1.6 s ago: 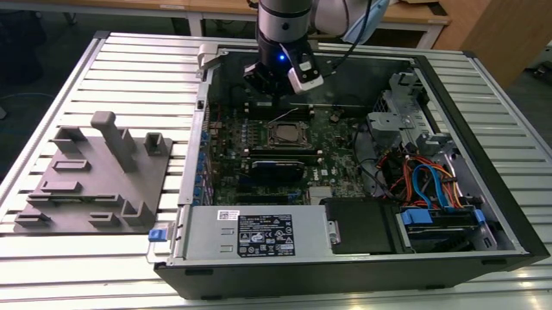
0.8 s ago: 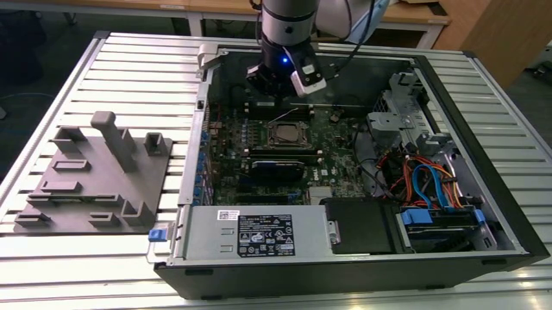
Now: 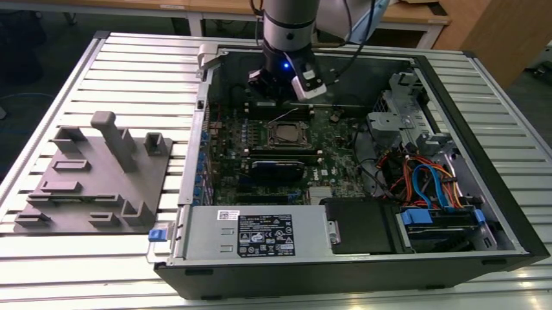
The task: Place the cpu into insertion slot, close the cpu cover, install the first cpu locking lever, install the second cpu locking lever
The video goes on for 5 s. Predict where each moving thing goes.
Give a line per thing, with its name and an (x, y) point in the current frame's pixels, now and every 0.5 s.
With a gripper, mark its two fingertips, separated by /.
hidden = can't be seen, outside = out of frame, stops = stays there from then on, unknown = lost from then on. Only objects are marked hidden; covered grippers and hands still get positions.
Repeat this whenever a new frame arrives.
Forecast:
gripper: (278, 114)/(278, 114) (280, 115)/(280, 115) (281, 114)/(281, 114) (283, 115)/(283, 115) (285, 115)/(285, 115) (286, 115)/(286, 115) (287, 116)/(287, 116) (287, 117)/(287, 117) (289, 117)/(289, 117) stops

